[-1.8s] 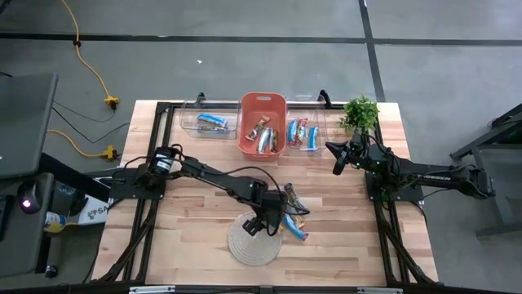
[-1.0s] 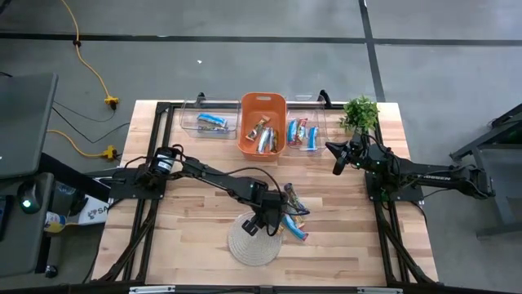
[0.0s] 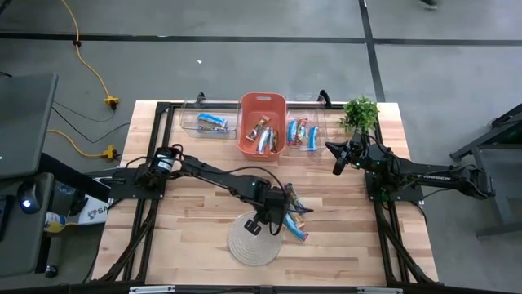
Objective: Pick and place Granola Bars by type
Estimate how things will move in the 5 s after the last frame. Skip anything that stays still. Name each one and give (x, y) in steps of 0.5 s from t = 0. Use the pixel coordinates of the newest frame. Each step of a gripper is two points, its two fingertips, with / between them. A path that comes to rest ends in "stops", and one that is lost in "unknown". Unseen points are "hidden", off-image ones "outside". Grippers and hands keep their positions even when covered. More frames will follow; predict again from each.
gold-wrapped granola bar: hidden hidden hidden (292, 96) (279, 77) (260, 64) (256, 97) (254, 126) (256, 128) (259, 131) hidden
robot's left gripper: (273, 219)/(271, 221) (285, 211)/(284, 214) (307, 162)/(308, 165) (290, 115)/(293, 118) (270, 72)/(273, 74) (256, 70)/(259, 71) (253, 103)/(255, 104) (255, 121)/(258, 120) (258, 120)/(266, 120) (274, 121)/(282, 124) (298, 148)/(293, 153)

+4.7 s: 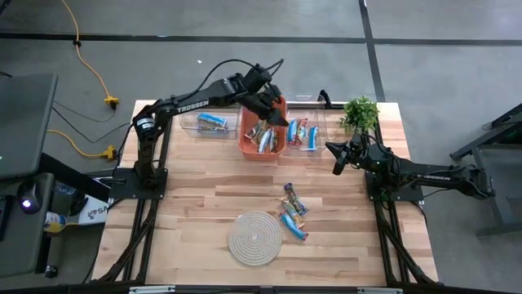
light blue granola bar: (294, 226) (294, 226) (294, 226) (294, 226) (294, 226) (294, 226) (294, 226) (294, 226) (295, 230) (296, 237) (300, 242)
robot's left gripper: (283, 122)/(289, 126) (302, 165)/(294, 173) (313, 193)/(303, 208) (299, 213)/(288, 225) (295, 227)/(283, 237) (295, 221)/(284, 229) (294, 219)/(284, 228) (291, 218)/(284, 225) (290, 220)/(286, 224) (290, 222)/(287, 226) (293, 240)/(289, 244)

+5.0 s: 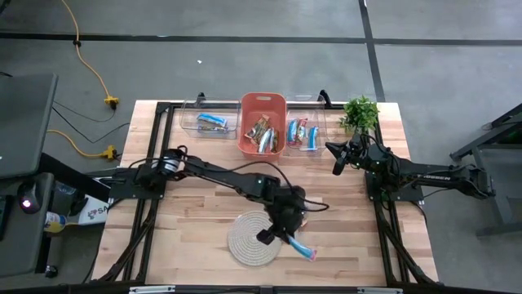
light blue granola bar: (299, 245) (319, 193) (339, 141) (333, 115) (315, 102) (307, 107) (309, 118) (308, 131) stops
robot's left gripper: (292, 240)/(288, 244) (316, 231)/(311, 235) (341, 164)/(338, 167) (334, 111)/(336, 112) (308, 105)/(312, 105) (306, 113)/(308, 113) (307, 123)/(310, 123) (304, 125)/(312, 125) (317, 125)/(324, 126) (328, 134)/(323, 140) (317, 164)/(307, 170)

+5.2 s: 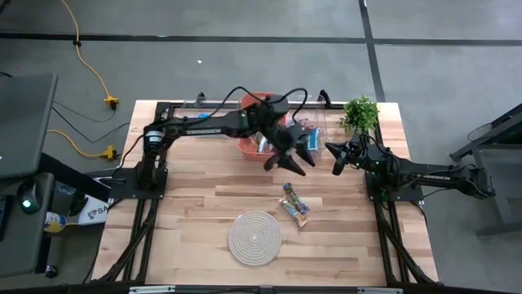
robot's left gripper: (315, 167)/(305, 175) (296, 178)/(288, 189) (286, 191)/(278, 201) (290, 206)/(282, 214) (292, 205)/(284, 213) (294, 205)/(286, 213) (297, 205)/(289, 213) (293, 207)/(285, 215) (293, 205)/(286, 213) (291, 207)/(288, 210) (289, 211)/(286, 214)

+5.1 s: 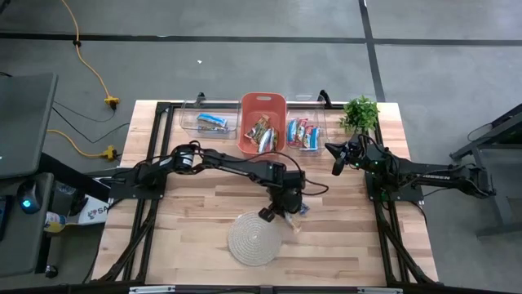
tan and teal granola bar: (289, 218) (307, 214) (319, 171) (289, 74) hidden (265, 121) (264, 125) (264, 127) stops
robot's left gripper: (287, 215)/(284, 218) (308, 220)/(305, 223) (314, 173)/(311, 177) (283, 81)/(286, 84) (257, 87)/(261, 89) (266, 117)/(269, 117) (266, 123)/(270, 123) (265, 126)/(271, 126) (267, 126)/(276, 128) (267, 115)/(276, 118) (270, 110)/(277, 116)

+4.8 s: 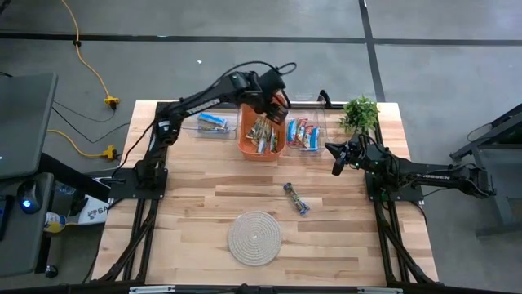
robot's left gripper: (267, 108)/(275, 113) (278, 125)/(279, 135) (292, 153)/(284, 161) (300, 178)/(290, 184) (303, 187)/(294, 193) (303, 190)/(295, 195) (302, 192)/(294, 198) (299, 193)/(291, 198) (302, 191)/(290, 200) (302, 193)/(290, 202) (297, 198)/(289, 203)

